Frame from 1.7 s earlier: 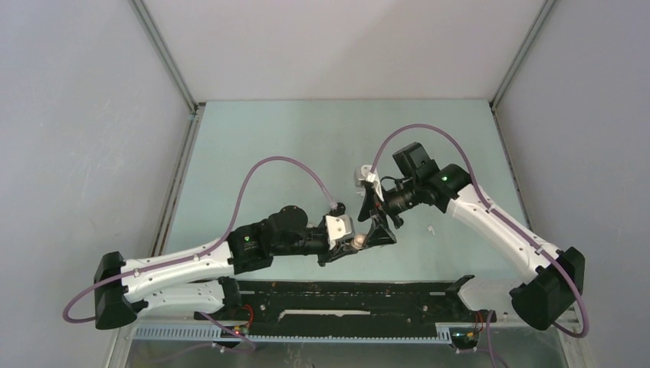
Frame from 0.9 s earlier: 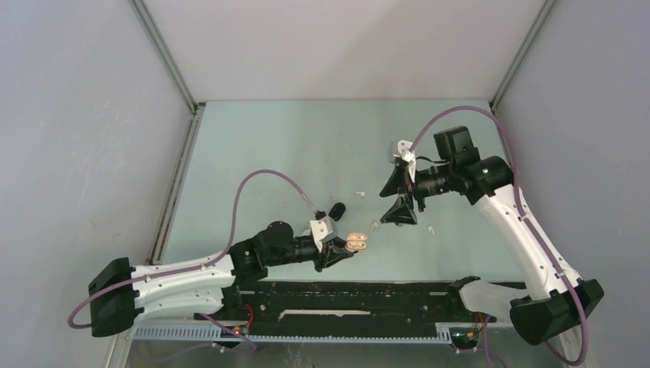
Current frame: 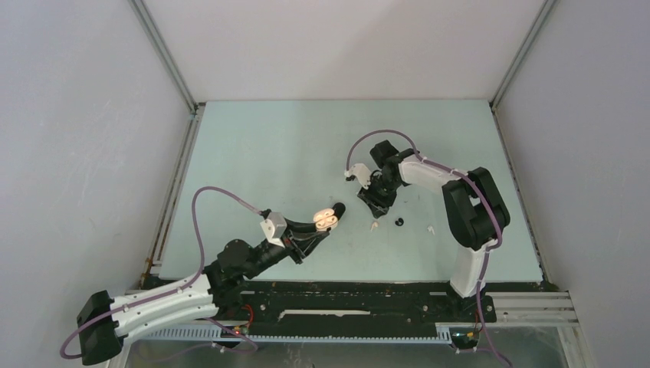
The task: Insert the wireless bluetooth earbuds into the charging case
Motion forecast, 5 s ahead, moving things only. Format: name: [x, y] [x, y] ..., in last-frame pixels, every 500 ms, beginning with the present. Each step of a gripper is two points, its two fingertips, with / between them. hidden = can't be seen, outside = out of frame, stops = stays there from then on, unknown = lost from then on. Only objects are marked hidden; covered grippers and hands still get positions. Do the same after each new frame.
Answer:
pink charging case: [325, 219] [326, 219] [326, 219] [326, 219] [326, 219] [326, 218] [328, 215] [335, 211] [339, 209] [343, 210] [344, 212]
pink earbud: [375, 224] [375, 224] [375, 224] hidden hidden hidden [372, 207] [370, 181] hidden hidden hidden
robot's left gripper: [326, 226]/[328, 230] [325, 226]/[328, 229] [326, 227]/[328, 230] [326, 227]/[329, 230] [326, 227]/[328, 230] [326, 227]/[328, 230] [326, 224]/[329, 227] [336, 215]/[339, 218] [340, 213]/[343, 216] [345, 220]/[347, 224] [345, 221]/[348, 224]
robot's right gripper: [375, 216]/[379, 209] [375, 225]/[377, 217] [372, 226]/[374, 219] [373, 226]/[375, 221] [372, 228]/[374, 223] [373, 229]/[374, 227] [375, 205]/[376, 202] [369, 170]/[369, 166] [354, 200]/[354, 196] [348, 200]/[348, 196] [343, 209]/[343, 205]

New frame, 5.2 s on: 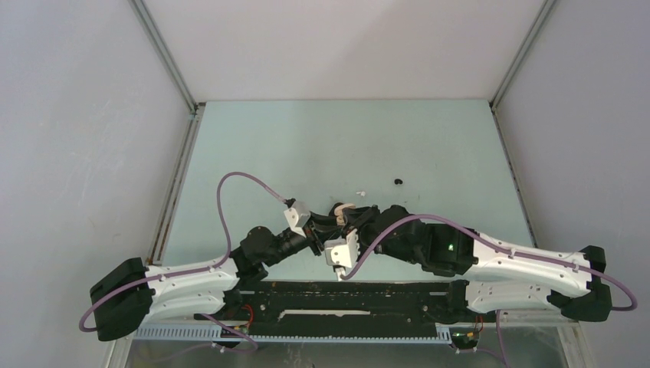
pink charging case: [344, 212] [345, 212] [345, 212] [345, 212] [338, 210] [325, 204] [306, 199] [292, 198] stops
pink earbud: hidden hidden hidden hidden hidden [329, 204] [311, 200] [297, 198] stops
robot's left gripper: [346, 221]/[348, 225] [347, 221]/[349, 225] [347, 221]/[349, 225] [346, 220]/[348, 224] [347, 220]/[349, 224] [330, 212]/[333, 215] [299, 207]/[302, 209] [293, 206]/[297, 208] stops
robot's right gripper: [343, 214]/[342, 211] [341, 214]/[340, 210] [340, 214]/[340, 211] [341, 216]/[340, 208] [351, 225]/[346, 203] [383, 167]/[387, 156] [345, 198]/[348, 194] [310, 223]/[318, 214] [302, 223]/[311, 211] [318, 228]/[326, 214] [320, 221]/[324, 211]

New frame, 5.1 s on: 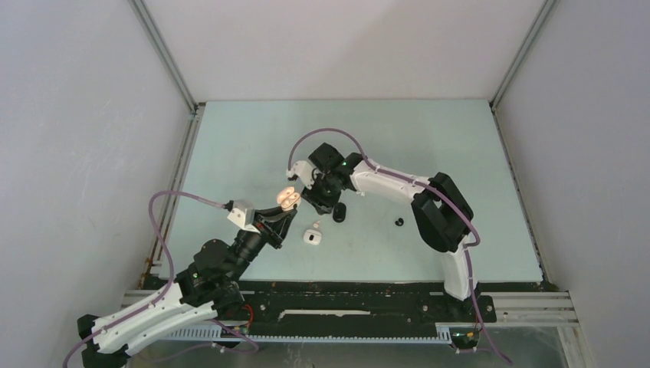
white charging case: [312, 237] [312, 237] [312, 237] [312, 237] [312, 237] [312, 237] [315, 241] [319, 246] [322, 249] stops
robot's right gripper: [320, 212]/[323, 203] [314, 216]/[317, 207] [323, 224]/[325, 214] [320, 221]/[320, 212] [315, 224]/[314, 218] [310, 227]/[309, 222] [304, 227]/[303, 224] [309, 235]/[310, 231] [319, 226]/[322, 221] [316, 242]/[316, 237] [317, 236]/[314, 228]

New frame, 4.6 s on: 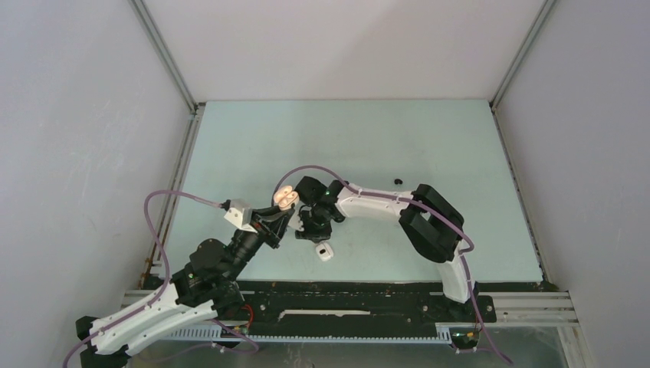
pink earbud: hidden hidden [312, 245] [312, 245] [312, 244] [312, 235] stops
robot's right gripper: [316, 241]/[315, 236] [316, 236]/[313, 228] [310, 242]/[307, 236] [313, 239]/[312, 234] [318, 245]/[317, 237] [309, 251]/[312, 238] [324, 220]/[329, 209] [317, 223]/[319, 216] [306, 227]/[310, 219] [308, 228]/[312, 221] [310, 232]/[313, 226]

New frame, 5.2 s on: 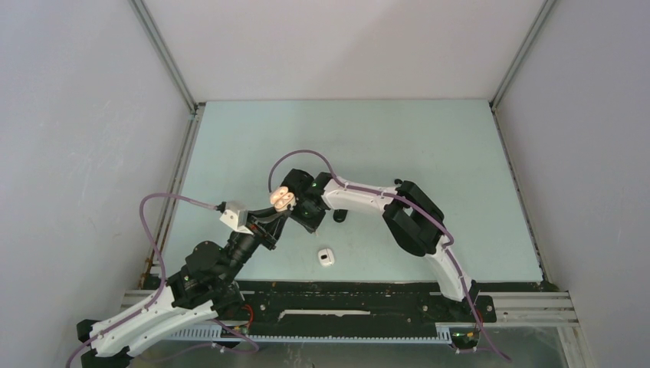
pink charging case: [281, 199] [282, 198] [291, 196] [306, 200] [320, 204] stops
pink earbud: [286, 199] [287, 198] [296, 196] [311, 200] [325, 206] [326, 206] [324, 205] [324, 205] hidden hidden hidden
pink earbud: [315, 233] hidden hidden [344, 181] [339, 186] [331, 192] [328, 194] [325, 197] [324, 201] stops
robot's left gripper: [286, 207]/[289, 209] [287, 206]/[290, 208] [291, 204]/[295, 206] [309, 205]/[313, 208] [324, 214]/[327, 218] stops
robot's right gripper: [311, 231]/[313, 227] [320, 230]/[322, 227] [337, 186]/[339, 182] [343, 162]/[345, 157] [335, 189]/[337, 183] [327, 190]/[329, 184] [325, 196]/[327, 190] [323, 199]/[325, 193] [322, 200]/[324, 194] stops

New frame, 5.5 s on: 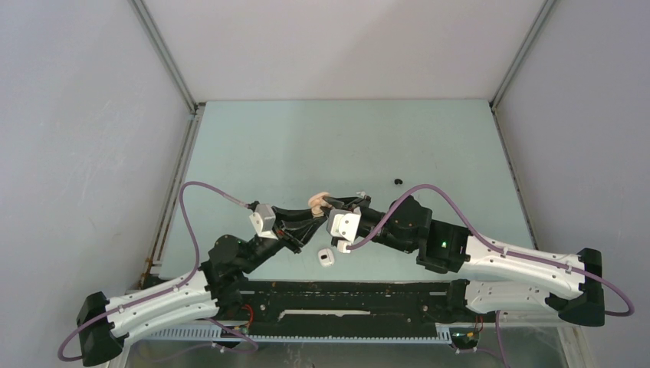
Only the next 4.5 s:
pink charging case: [319, 204] [320, 204] [320, 203] [318, 204] [328, 211] [338, 217] [334, 210] [326, 202] [322, 212] [323, 218]
pink earbud: hidden hidden hidden [323, 205] [333, 213] [342, 220] hidden hidden hidden hidden
pink earbud: [322, 204] [319, 207] [318, 209] [316, 209] [325, 216] [333, 222] hidden hidden hidden hidden
robot's left gripper: [323, 211]/[325, 215] [323, 211]/[326, 215] [323, 211]/[326, 214] [321, 209]/[324, 213] [327, 220]/[329, 224] [337, 225]/[339, 229] [332, 217]/[335, 221] [317, 197]/[320, 198] [322, 219]/[325, 219] [320, 223]/[326, 222]
robot's right gripper: [321, 204]/[323, 198] [324, 200]/[326, 195] [325, 204]/[327, 197] [326, 216]/[332, 182] [347, 224]/[344, 187] [347, 243]/[339, 208] [361, 244]/[353, 207] [391, 207]/[400, 190] [393, 221]/[404, 203] [393, 219]/[405, 202]

